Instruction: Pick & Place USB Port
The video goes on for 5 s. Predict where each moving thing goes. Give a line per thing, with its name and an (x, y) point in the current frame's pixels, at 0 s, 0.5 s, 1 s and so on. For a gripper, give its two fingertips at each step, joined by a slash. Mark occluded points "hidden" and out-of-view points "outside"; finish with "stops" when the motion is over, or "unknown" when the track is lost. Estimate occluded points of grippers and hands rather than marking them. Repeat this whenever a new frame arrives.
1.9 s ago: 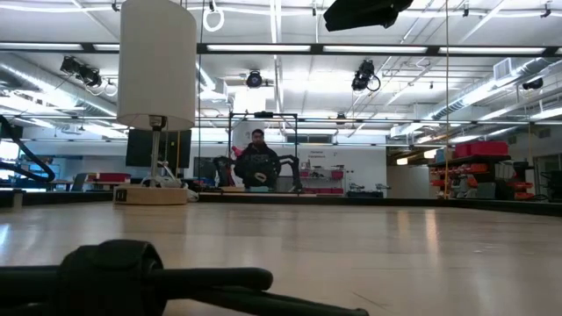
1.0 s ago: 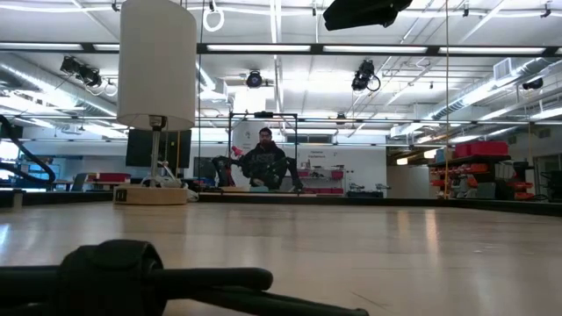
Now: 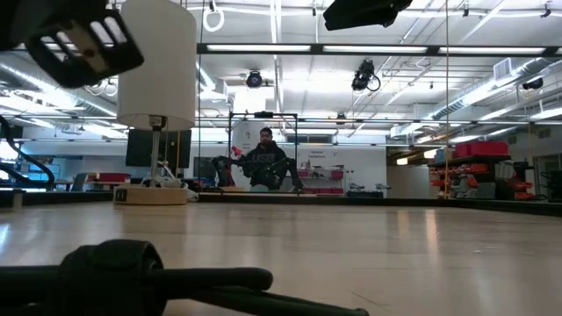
black bundled USB cable: (132, 285) (132, 285) (140, 286) (145, 283) (132, 263) hidden hidden hidden hidden hidden hidden
robot's left gripper: outside (18, 197)/outside outside outside (73, 221)/(72, 220) outside outside outside outside outside outside
robot's right gripper: (326, 21)/(328, 29) (326, 21)/(328, 29) (326, 21)/(328, 29) (326, 21)/(328, 29) (326, 21)/(328, 29) (326, 21)/(328, 29) outside outside outside outside outside

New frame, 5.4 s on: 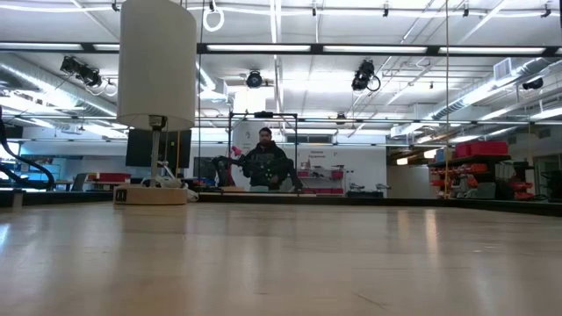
robot's left gripper: outside outside outside outside outside outside outside outside outside outside (160, 47)/(156, 44)
robot's right gripper: outside outside outside outside (544, 9)/(523, 29) outside (304, 14)/(308, 21) (304, 15)/(309, 22) (340, 38)/(344, 45) (400, 106)/(401, 109) (419, 112)/(419, 116)

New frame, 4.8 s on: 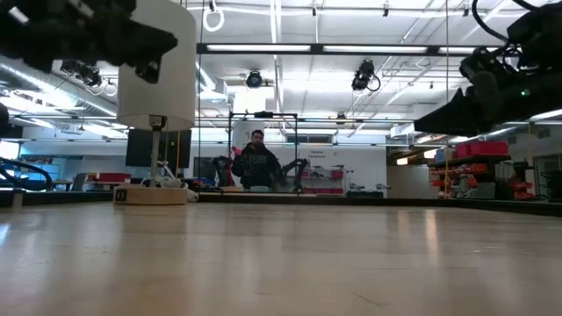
robot's left gripper: (177, 38)/(174, 34) (152, 46)/(148, 43) outside outside (120, 27)/(114, 23) (128, 33)/(122, 30) (128, 33)/(123, 30) (128, 33)/(123, 30) (122, 28)/(116, 25) (122, 29)/(116, 26) (119, 52)/(113, 48)
robot's right gripper: (413, 126)/(414, 128) (429, 72)/(429, 79) (436, 54)/(435, 62) (436, 55)/(435, 62) (434, 63)/(435, 68) (431, 100)/(429, 106) (447, 83)/(439, 92) (450, 34)/(441, 43) (442, 55)/(435, 62) (442, 76)/(436, 85) (442, 76)/(436, 85)

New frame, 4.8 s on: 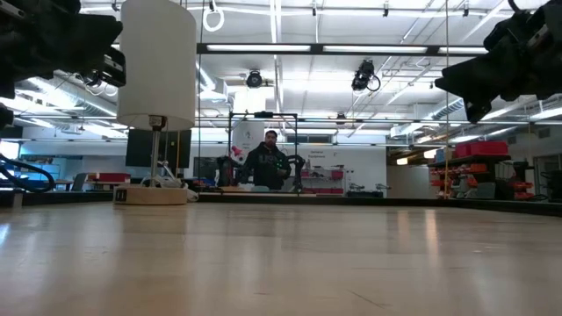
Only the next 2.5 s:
robot's left gripper: (118, 26)/(112, 22) (131, 69)/(126, 66) (134, 67)/(130, 63) (136, 62)/(132, 58) stops

